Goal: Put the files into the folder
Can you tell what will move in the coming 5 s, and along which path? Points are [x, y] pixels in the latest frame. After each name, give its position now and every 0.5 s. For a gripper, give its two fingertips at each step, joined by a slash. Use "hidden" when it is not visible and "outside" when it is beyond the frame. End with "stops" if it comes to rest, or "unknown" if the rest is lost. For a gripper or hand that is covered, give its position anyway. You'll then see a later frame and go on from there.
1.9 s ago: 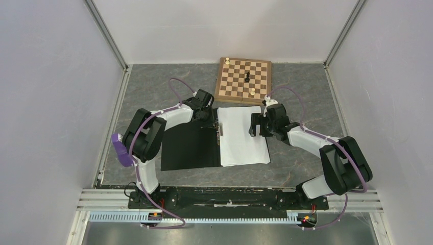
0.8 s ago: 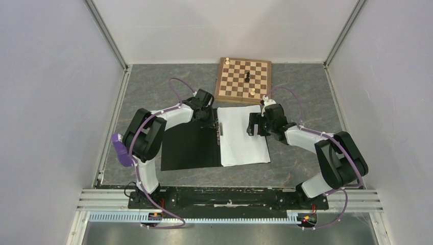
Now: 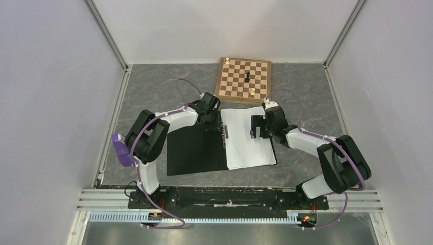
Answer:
robot's left gripper: [221, 130]/[221, 130] [223, 131]/[223, 131] [223, 132]/[223, 132] [220, 130]/[220, 130] [197, 147]/[197, 147] [190, 151]/[190, 151] stops
robot's right gripper: [250, 133]/[267, 132] [253, 135]/[270, 134] [255, 137]/[273, 135] [253, 133]/[270, 131] [230, 133]/[241, 130] [229, 135]/[235, 133] [229, 135]/[233, 133] [228, 138]/[231, 137] [230, 142]/[232, 141] [231, 143]/[237, 142] [231, 141]/[237, 139]

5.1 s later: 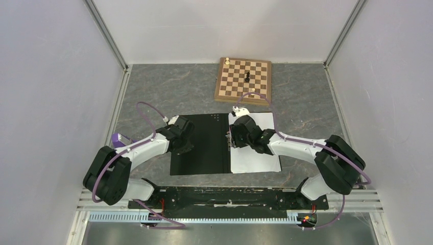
robot's left gripper: [188, 149]/[188, 149] [188, 149]/[188, 149] [185, 152]/[185, 152] [186, 152]/[186, 152] [188, 153]/[188, 153] [196, 156]/[196, 156] [199, 156]/[199, 156] stops
robot's right gripper: [232, 140]/[238, 139] [220, 129]/[223, 127] [224, 133]/[225, 132] [229, 137]/[230, 137] [233, 138]/[233, 138] [233, 135]/[234, 134] stops

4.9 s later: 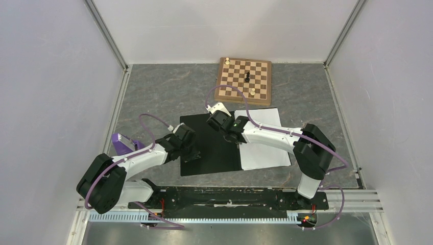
robot's right gripper: [233, 132]/[235, 131] [233, 133]/[235, 132] [239, 138]/[239, 138] [240, 143]/[240, 142] [241, 143]/[241, 143] [243, 141]/[243, 141] [243, 140]/[243, 140] [243, 140]/[243, 140] [243, 139]/[243, 139] [244, 140]/[244, 140] [247, 140]/[247, 140]

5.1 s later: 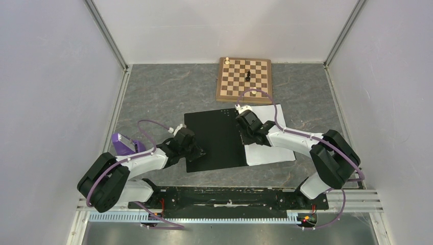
stack of white paper: [266, 134] [266, 134] [266, 135] [266, 135] [268, 134] [270, 131] [271, 132] [266, 137] [258, 141] [255, 140] [246, 140]
robot's left gripper: [204, 153]/[204, 153] [200, 151]/[204, 149] [192, 145]/[197, 142] [186, 143]/[194, 139] [182, 145]/[193, 139] [187, 150]/[197, 143] [192, 145]/[200, 137] [196, 132]/[204, 125] [196, 127]/[204, 120] [197, 127]/[206, 120] [204, 127]/[215, 121]
robot's right gripper: [246, 139]/[248, 138] [239, 137]/[243, 135] [240, 137]/[243, 136] [241, 136]/[241, 136] [244, 135]/[244, 135] [245, 133]/[245, 133] [246, 134]/[246, 134] [242, 139]/[242, 139] [231, 144]/[231, 144] [228, 144]/[228, 144] [218, 143]/[221, 143]

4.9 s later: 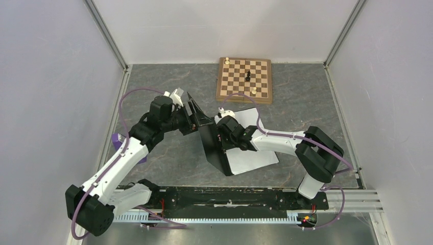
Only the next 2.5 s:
teal folder with black interior: [232, 138] [235, 138] [241, 138] [244, 141] stops
robot's left gripper: [202, 127]/[213, 121] [212, 122]/[224, 116] [235, 122]/[247, 118] [244, 135]/[256, 133] [233, 128]/[247, 128] [201, 113]/[217, 112]
robot's right gripper: [222, 144]/[223, 144] [229, 136]/[236, 135] [255, 122]/[274, 122] [265, 122]/[287, 123] [259, 124]/[281, 123] [249, 120]/[270, 119]

